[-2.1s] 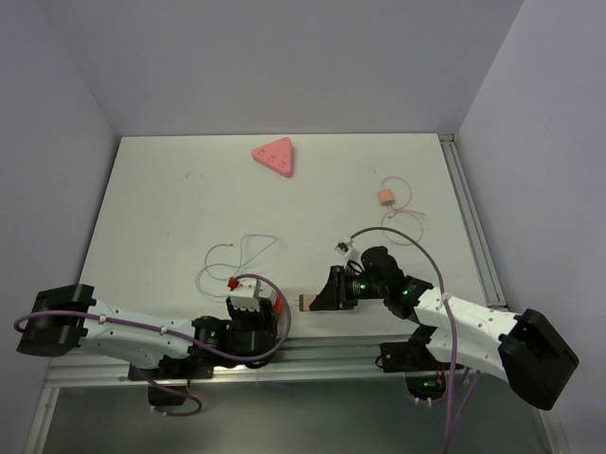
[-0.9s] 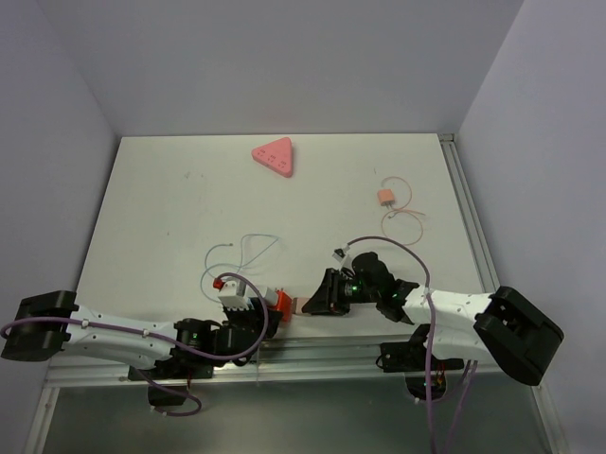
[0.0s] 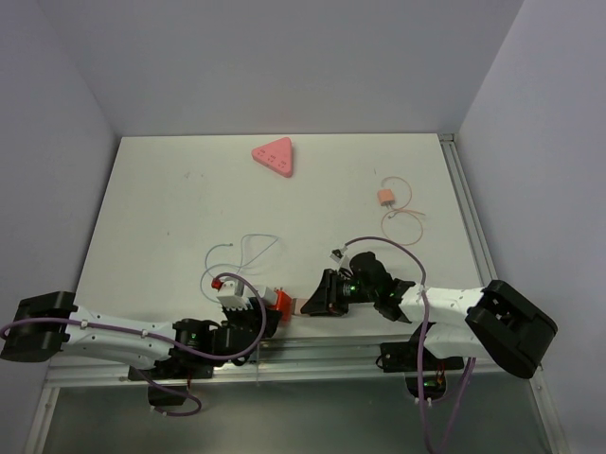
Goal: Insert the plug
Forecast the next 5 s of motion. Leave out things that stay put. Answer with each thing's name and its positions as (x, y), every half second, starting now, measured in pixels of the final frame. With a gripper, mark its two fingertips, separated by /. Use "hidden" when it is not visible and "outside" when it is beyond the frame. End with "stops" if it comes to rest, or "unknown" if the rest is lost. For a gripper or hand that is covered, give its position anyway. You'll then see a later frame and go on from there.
red cube socket: (281, 304) (281, 304) (282, 304) (278, 302) (274, 297) (273, 296) (272, 294) (273, 295) (282, 301) (297, 301) (298, 306)
white adapter plug: (268, 296) (268, 296) (268, 297) (264, 296) (261, 291) (259, 291) (259, 290) (260, 289) (266, 292) hidden (295, 295)
beige adapter plug: (301, 306) (300, 306) (300, 304) (296, 303) (291, 296) (290, 294) (289, 292) (290, 293) (300, 300) (315, 300) (317, 306)
robot's left gripper: (263, 312)/(280, 311) (263, 311)/(280, 311) (265, 313)/(281, 313) (262, 312)/(278, 311) (261, 307)/(276, 306) (260, 307)/(275, 306) (261, 305)/(276, 304) (258, 303)/(273, 302) (268, 313)/(285, 311) (279, 311)/(306, 310) (279, 328)/(312, 336)
robot's right gripper: (301, 310)/(306, 312) (301, 309)/(306, 311) (301, 307)/(306, 310) (295, 306)/(300, 308) (291, 300)/(297, 301) (290, 299)/(296, 300) (290, 296)/(295, 298) (285, 293)/(291, 295) (283, 278)/(300, 279) (321, 264)/(344, 263) (336, 273)/(358, 275)

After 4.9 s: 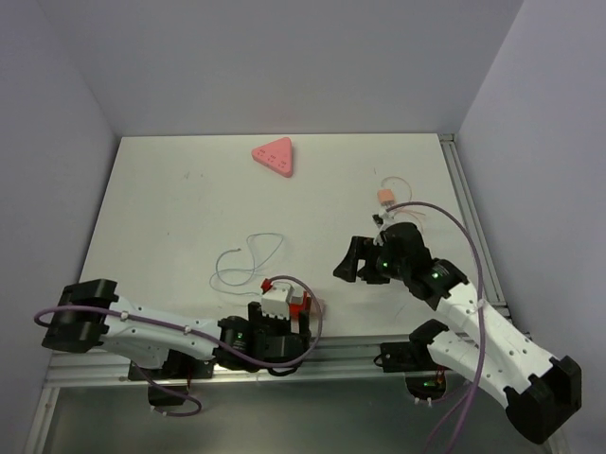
red cube socket: (298, 306) (296, 306) (296, 306) (288, 296) (273, 279) stops
white adapter plug: (295, 295) (293, 294) (293, 294) (290, 289) hidden (264, 267) stops
beige adapter plug: (317, 306) (316, 306) (316, 306) (305, 288) (283, 262) stops
blue charger with cable: hidden hidden (274, 297) hidden hidden (252, 288) stops
pink charger with cable: (385, 197) (385, 197) (385, 197) (385, 197) (385, 197) (385, 197) (385, 197) (383, 197) (376, 198) (335, 212) (302, 223)
robot's left gripper: (276, 325)/(309, 332) (267, 325)/(289, 333) (257, 293)/(286, 309) (256, 270)/(287, 284) (242, 259)/(274, 264) (208, 251)/(238, 240) (221, 246)/(248, 238) (231, 245)/(257, 239) (240, 247)/(263, 245) (254, 241)/(272, 244) (273, 235)/(292, 252)
robot's right gripper: (335, 272)/(357, 273) (331, 309)/(342, 315) (311, 319)/(317, 322) (302, 300)/(309, 303) (278, 250)/(294, 253) (332, 221)/(353, 231) (359, 185)/(384, 188) (375, 198)/(400, 199) (374, 194)/(385, 195) (348, 198)/(359, 206) (298, 210)/(305, 221)

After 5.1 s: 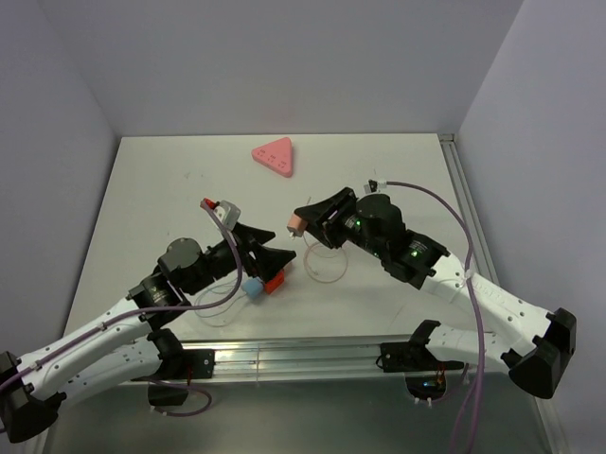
pink charger with cable: (297, 224) (293, 227) (290, 227) (286, 231) (285, 236) (286, 237) (288, 241) (310, 276) (309, 289) (298, 285) (288, 279)
robot's left gripper: (274, 234)/(294, 251) (281, 231)/(300, 243) (293, 241)/(293, 242) (284, 249)/(284, 249) (279, 247)/(279, 247) (280, 246)/(280, 246) (278, 247)/(280, 250) (251, 236)/(264, 241) (233, 240)/(233, 240) (246, 256)/(246, 255) (256, 261)/(256, 261)
robot's right gripper: (298, 211)/(304, 223) (294, 215)/(300, 228) (296, 219)/(306, 233) (303, 241)/(323, 249) (290, 229)/(309, 243) (282, 228)/(296, 242) (282, 232)/(290, 241) (314, 271)/(323, 278) (306, 284)/(317, 290) (289, 280)/(299, 286) (282, 273)/(293, 279)

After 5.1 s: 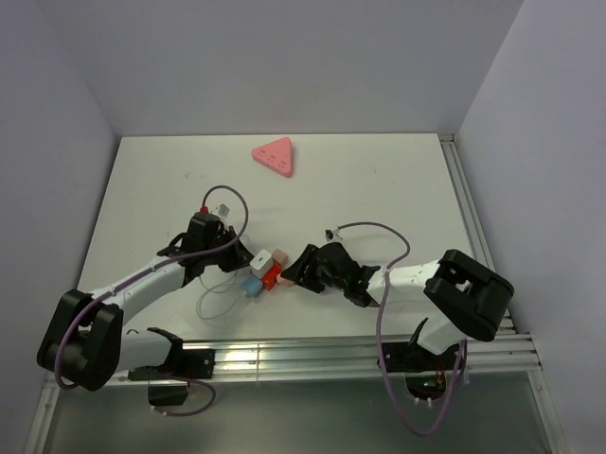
red cube socket: (269, 274) (267, 271) (267, 271) (267, 271) (267, 271) hidden hidden hidden (274, 270) (280, 273) (285, 277)
blue charger with cable: (251, 286) (258, 288) (259, 288) (259, 288) (259, 288) (259, 288) (258, 288) (258, 287) (261, 288) (270, 292) (276, 296)
pink charger with cable: (287, 278) (291, 261) (314, 259) (327, 265) (329, 270) (329, 270) (328, 271) (328, 272) (325, 274) (312, 276) (302, 275)
robot's left gripper: (256, 261)/(256, 261) (228, 269)/(248, 256) (241, 264)/(270, 261) (244, 273)/(276, 274) (247, 275)/(277, 278) (249, 274)/(277, 277) (250, 273)/(276, 275) (252, 273)/(275, 275) (255, 272)/(274, 273) (268, 279)/(286, 279) (272, 281)/(287, 278)
robot's right gripper: (283, 273)/(294, 279) (287, 257)/(297, 263) (317, 255)/(328, 260) (329, 265)/(339, 269) (329, 267)/(339, 271) (329, 266)/(339, 271) (329, 266)/(339, 271) (328, 268)/(339, 272) (327, 272)/(337, 276) (303, 270)/(313, 274) (297, 272)/(308, 276)

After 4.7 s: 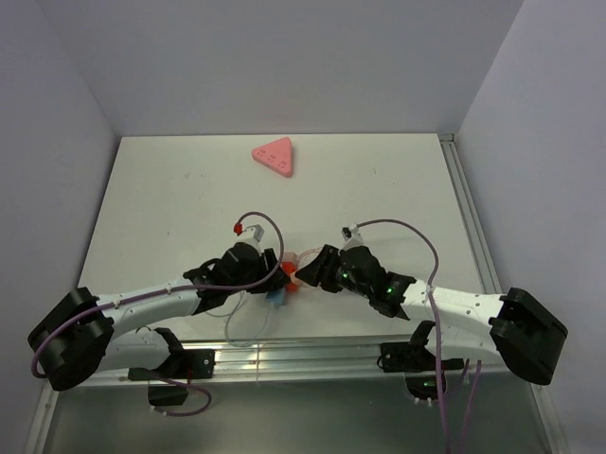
red cube socket: (285, 276) (286, 277) (285, 277) (284, 277) (282, 276) (279, 274) (276, 272) (271, 266) (273, 268) (275, 268) (270, 263)
beige adapter plug: (289, 259) (288, 259) (286, 260) (285, 260) (283, 258) (278, 256) (275, 254) (268, 248) (268, 249) (269, 249) (262, 245)
pink charger with cable: (301, 276) (302, 274) (301, 275) (299, 275) (296, 274) (292, 271) (289, 269) (285, 267) (287, 267) (287, 266) (282, 261)
robot's left gripper: (272, 281)/(288, 279) (271, 282)/(287, 279) (270, 283)/(285, 280) (270, 283)/(285, 280) (269, 283)/(283, 279) (266, 283)/(280, 277) (265, 281)/(278, 275) (262, 277)/(275, 272) (262, 278)/(276, 274) (266, 282)/(280, 279) (262, 276)/(276, 272)
robot's right gripper: (297, 273)/(308, 277) (300, 271)/(311, 274) (298, 273)/(310, 276) (297, 271)/(309, 275) (293, 270)/(305, 274) (288, 268)/(301, 272) (284, 268)/(298, 271) (281, 268)/(293, 270) (282, 268)/(294, 265) (285, 267)/(295, 265) (276, 268)/(288, 266)

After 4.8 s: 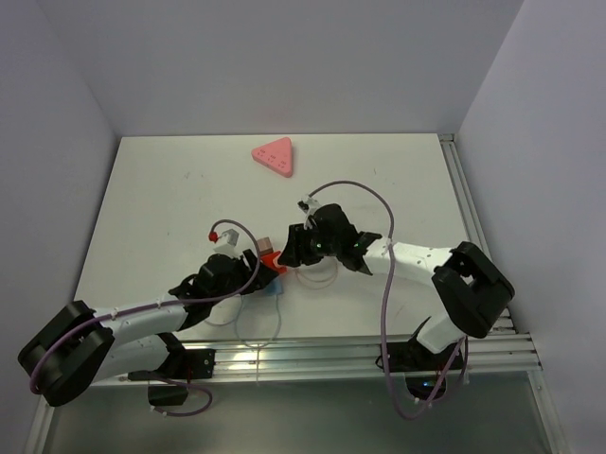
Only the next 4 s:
red cube socket: (272, 264) (267, 260) (270, 261) (270, 258) (265, 242) (264, 229) stops
beige adapter plug: (264, 246) (259, 242) (264, 243) hidden hidden hidden (269, 209) stops
blue charger with cable: (274, 286) (270, 281) (271, 282) (266, 279) (259, 257) (257, 242) stops
pink charger with cable: (283, 261) (279, 260) (284, 262) (286, 261) (282, 245) (280, 233) stops
robot's left gripper: (264, 278)/(278, 275) (259, 273)/(273, 270) (259, 273)/(275, 269) (259, 270)/(276, 267) (251, 249)/(269, 249) (244, 231)/(274, 233) (242, 215)/(273, 216) (238, 214)/(263, 215) (239, 225)/(265, 225)
robot's right gripper: (278, 263)/(289, 261) (274, 265)/(286, 263) (275, 267)/(288, 264) (287, 292)/(305, 286) (318, 302)/(333, 293) (329, 305)/(346, 300) (331, 305)/(350, 302) (331, 303)/(351, 302) (331, 296)/(352, 299)

